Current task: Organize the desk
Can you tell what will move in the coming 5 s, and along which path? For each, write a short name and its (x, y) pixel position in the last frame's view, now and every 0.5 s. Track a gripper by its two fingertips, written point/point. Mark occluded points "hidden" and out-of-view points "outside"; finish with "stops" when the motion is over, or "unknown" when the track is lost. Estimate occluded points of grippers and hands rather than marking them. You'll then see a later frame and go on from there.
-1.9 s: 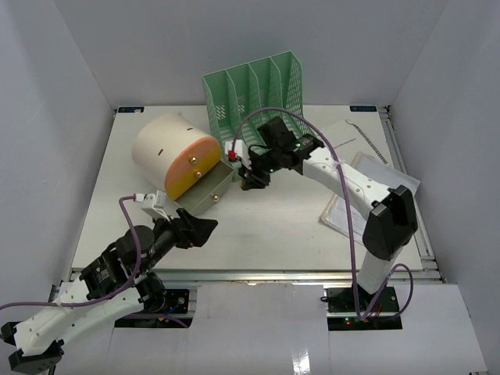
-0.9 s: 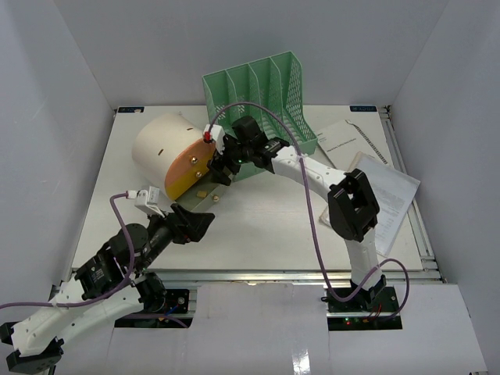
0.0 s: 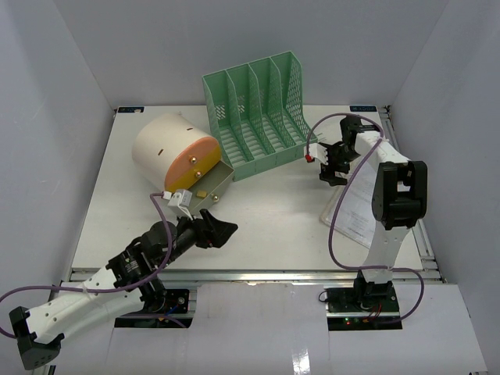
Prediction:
cream round drawer cabinet: (177, 158) (177, 158) (177, 158) (177, 158) (177, 158) (177, 158) (177, 158) (177, 158) (177, 158) (174, 155) (163, 147)
orange drawer: (190, 155) (190, 155) (190, 155) (190, 155) (190, 155) (190, 155) (190, 155) (190, 155) (190, 155) (188, 154) (174, 147)
small off-white eraser: hidden hidden hidden (276, 215) (264, 200) (219, 188) (197, 187) hidden hidden hidden hidden
robot's left gripper: (218, 223)/(237, 225) (217, 223)/(236, 225) (218, 226)/(236, 227) (227, 228)/(243, 222) (243, 218)/(257, 212) (201, 220)/(215, 213) (182, 228)/(198, 220) (196, 225)/(211, 221) (238, 213)/(244, 217) (203, 192)/(224, 204) (187, 182)/(209, 191)
robot's right gripper: (330, 185)/(329, 164) (329, 182)/(327, 165) (327, 180)/(327, 176) (287, 208)/(286, 203) (267, 213)/(266, 208) (225, 180)/(226, 175) (200, 188)/(200, 180) (208, 191)/(207, 179) (289, 186)/(290, 186) (301, 188)/(301, 187) (305, 188)/(305, 187)

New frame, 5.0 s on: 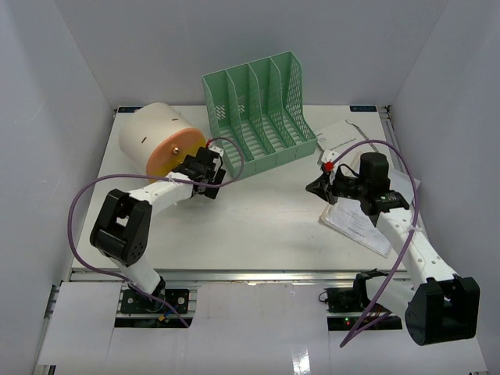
clear document pouch: (370, 203) (370, 203) (370, 203) (370, 203) (366, 200) (354, 196) (343, 196) (338, 194) (332, 193) (319, 187) (293, 170)
robot's left gripper: (184, 181)/(206, 190) (193, 173)/(217, 180) (209, 183)/(228, 195) (211, 186)/(229, 199) (222, 190)/(236, 203) (252, 197)/(266, 205) (282, 194)/(295, 204) (318, 221)/(323, 249) (332, 209)/(339, 223) (318, 209)/(318, 209) (282, 172)/(282, 172)
robot's right gripper: (306, 187)/(306, 187) (319, 187)/(334, 172) (376, 185)/(403, 190) (385, 207)/(408, 221) (392, 212)/(398, 217) (378, 215)/(378, 215) (369, 202)/(370, 202) (365, 196)/(365, 196) (362, 197)/(362, 197) (359, 191)/(372, 195) (350, 205)/(365, 185)

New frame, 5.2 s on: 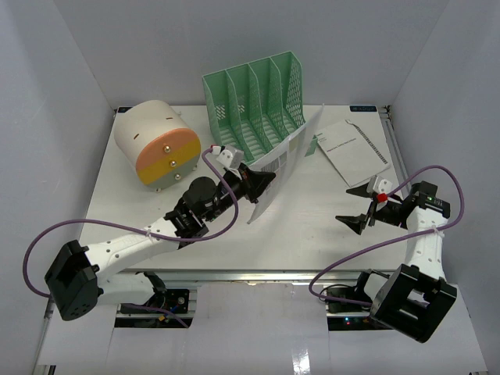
clear document pouch: (284, 164) (285, 159) (281, 169) (277, 170) (277, 144) (277, 118) (277, 100) (277, 110) (275, 160) (279, 177) (266, 167)
robot's left gripper: (275, 173)/(275, 173) (265, 167)/(265, 167) (247, 181)/(247, 181) (246, 185)/(246, 185) (232, 177)/(241, 187) (180, 175)/(206, 190) (170, 195)/(195, 208) (183, 196)/(207, 212) (234, 148)/(250, 179) (268, 156)/(274, 182) (277, 181)/(278, 183)
robot's right gripper: (336, 215)/(346, 190) (327, 197)/(331, 171) (336, 164)/(341, 136) (309, 178)/(306, 151) (301, 167)/(301, 166) (308, 88)/(308, 88) (303, 105)/(304, 105) (298, 113)/(299, 113) (313, 147)/(313, 147) (314, 168)/(314, 167) (296, 177)/(296, 177)

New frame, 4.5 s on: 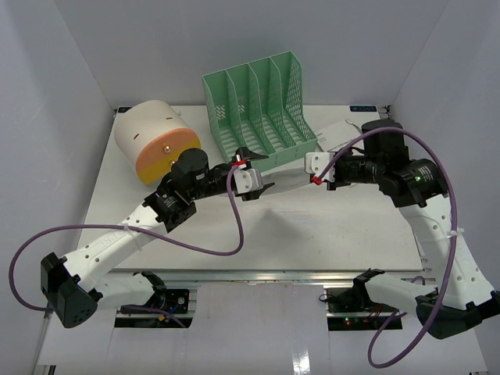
clear document pouch: (280, 178) (265, 166) (250, 155) (229, 104) (225, 70) (222, 78) (222, 90) (225, 97) (225, 98) (228, 103) (230, 107)
robot's left gripper: (269, 158)/(275, 183) (277, 182)/(277, 182) (252, 155)/(252, 155) (221, 106)/(221, 106) (230, 85)/(230, 85) (222, 85)/(222, 85) (230, 101)/(230, 101) (231, 104)/(231, 104) (233, 102)/(233, 102) (232, 117)/(233, 117) (221, 110)/(248, 114)
robot's right gripper: (313, 168)/(313, 167) (296, 177)/(296, 177) (305, 152)/(321, 123) (327, 153)/(351, 137) (321, 171)/(343, 159) (324, 169)/(346, 158) (324, 171)/(347, 160) (324, 171)/(346, 160) (323, 173)/(345, 162) (324, 173)/(345, 162) (329, 174)/(351, 165)

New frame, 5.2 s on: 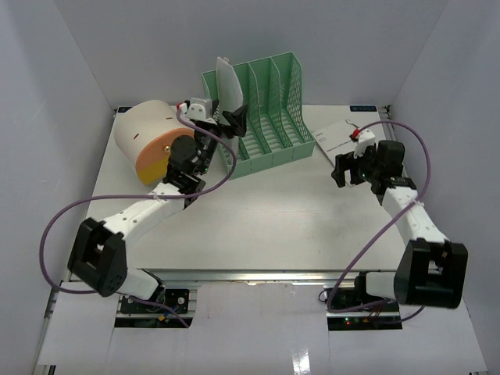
white paper booklet: (352, 152) (352, 152) (352, 152) (356, 154) (352, 163) (345, 174) (333, 189) (324, 202) (319, 202) (314, 198) (310, 195)
robot's left gripper: (219, 100)/(246, 105) (202, 160)/(226, 172) (185, 198)/(208, 212) (196, 201)/(216, 218) (225, 203)/(238, 215) (251, 181)/(265, 183) (278, 173)/(293, 184) (287, 178)/(294, 202) (289, 193)/(289, 193) (286, 191)/(286, 191) (274, 179)/(277, 192)
robot's right gripper: (332, 174)/(354, 166) (323, 165)/(343, 153) (329, 161)/(344, 152) (337, 163)/(339, 161) (350, 173)/(351, 172) (347, 177)/(348, 176) (340, 189)/(341, 189) (329, 201)/(330, 201) (327, 202)/(329, 196) (298, 208)/(300, 186) (285, 186)/(286, 185)

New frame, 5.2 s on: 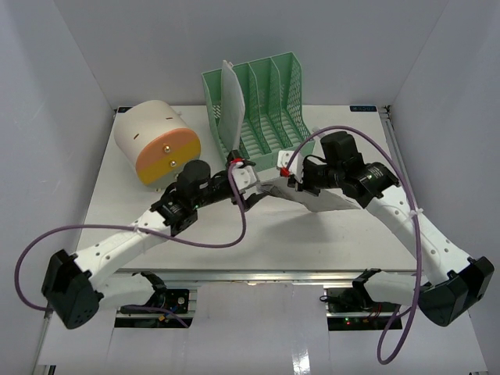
orange drawer: (164, 145) (164, 145) (164, 145) (164, 145) (164, 145) (164, 145) (164, 145) (164, 145) (166, 148) (170, 154) (170, 154)
white paper booklet: (309, 195) (298, 130) (280, 99) (274, 94) (273, 115) stops
robot's left gripper: (256, 165)/(268, 193) (197, 168)/(221, 193) (180, 190)/(204, 208) (184, 192)/(207, 208) (188, 194)/(210, 208) (178, 169)/(204, 161) (164, 157)/(183, 148) (161, 152)/(172, 146) (165, 151)/(171, 148) (182, 168)/(188, 164) (178, 166)/(204, 154)
robot's right gripper: (288, 183)/(288, 182) (283, 101)/(283, 100) (279, 69)/(280, 68) (278, 73)/(278, 73) (276, 107)/(280, 105) (287, 104)/(309, 86) (306, 178)/(317, 161) (315, 177)/(326, 160) (318, 175)/(329, 160) (319, 175)/(331, 160) (328, 151)/(345, 140)

